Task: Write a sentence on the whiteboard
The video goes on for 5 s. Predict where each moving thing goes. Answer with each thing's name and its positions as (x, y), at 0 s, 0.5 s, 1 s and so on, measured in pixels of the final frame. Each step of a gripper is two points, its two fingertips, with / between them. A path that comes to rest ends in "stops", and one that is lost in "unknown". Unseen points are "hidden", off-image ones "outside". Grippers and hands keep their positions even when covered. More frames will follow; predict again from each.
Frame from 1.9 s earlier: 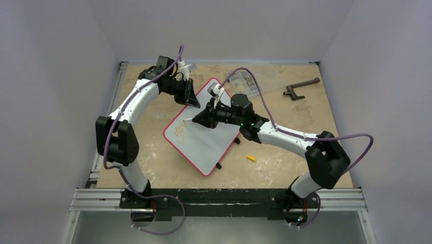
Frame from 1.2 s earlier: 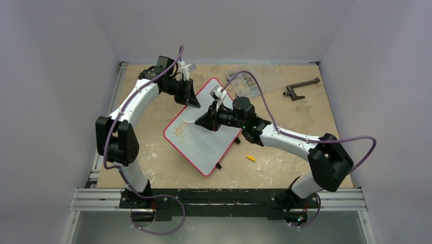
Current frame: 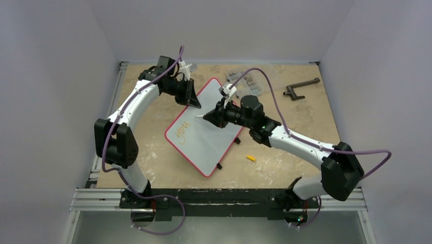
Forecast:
white marker pen: (203, 117) (199, 117) (195, 114) (193, 114) (195, 116) (196, 116) (198, 115) (198, 119) (197, 117) (197, 117) (200, 120)
robot's right gripper: (204, 116)/(205, 116) (201, 115)/(201, 115) (197, 113)/(197, 113) (195, 112)/(195, 112) (197, 116)/(197, 116) (195, 120)/(196, 120) (200, 114)/(200, 113) (200, 118)/(201, 117) (200, 117)/(200, 117) (199, 116)/(199, 115) (202, 120)/(202, 120)

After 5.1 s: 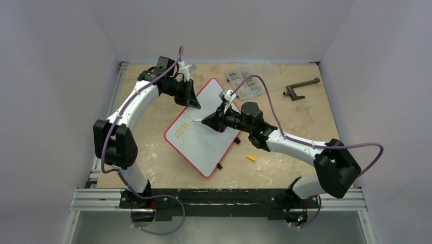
white marker pen: (200, 121) (203, 123) (200, 120) (198, 117) (198, 114) (199, 112) (201, 115) (201, 116) (200, 115) stops
robot's right gripper: (203, 121)/(203, 121) (204, 123)/(204, 122) (201, 119)/(202, 119) (200, 116)/(201, 116) (200, 113)/(200, 113) (201, 112)/(202, 112) (204, 114)/(204, 114) (203, 116)/(203, 115) (204, 114)/(204, 114) stops

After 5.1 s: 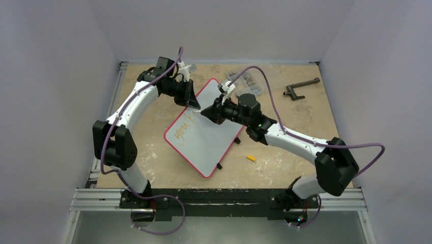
white marker pen: (200, 113) (200, 115) (200, 117) (202, 117) (202, 117) (209, 117) (212, 120) (216, 124) (203, 138) (196, 143) (194, 142)
robot's right gripper: (202, 112)/(202, 112) (201, 115)/(201, 114) (202, 117)/(203, 117) (204, 117)/(205, 117) (206, 116)/(206, 116) (211, 116)/(212, 116) (224, 111)/(224, 111) (218, 124)/(219, 123) (203, 139)/(204, 139) (197, 143)/(197, 142) (196, 141)/(196, 141)

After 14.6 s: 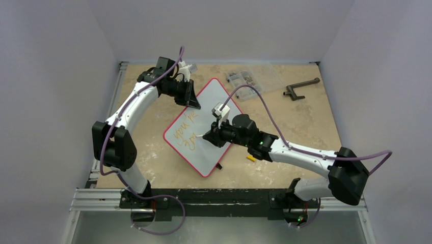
white marker pen: (202, 137) (205, 140) (208, 129) (212, 128) (213, 128) (213, 129) (209, 133) (205, 133) (204, 131) (207, 138) (209, 141)
robot's right gripper: (204, 136)/(205, 135) (207, 139)/(207, 139) (210, 128)/(210, 128) (216, 127)/(216, 127) (216, 127)/(216, 127) (215, 129)/(215, 129) (211, 132)/(211, 132) (206, 130)/(207, 130) (205, 129)/(206, 129) (209, 136)/(209, 135) (211, 140)/(211, 140)

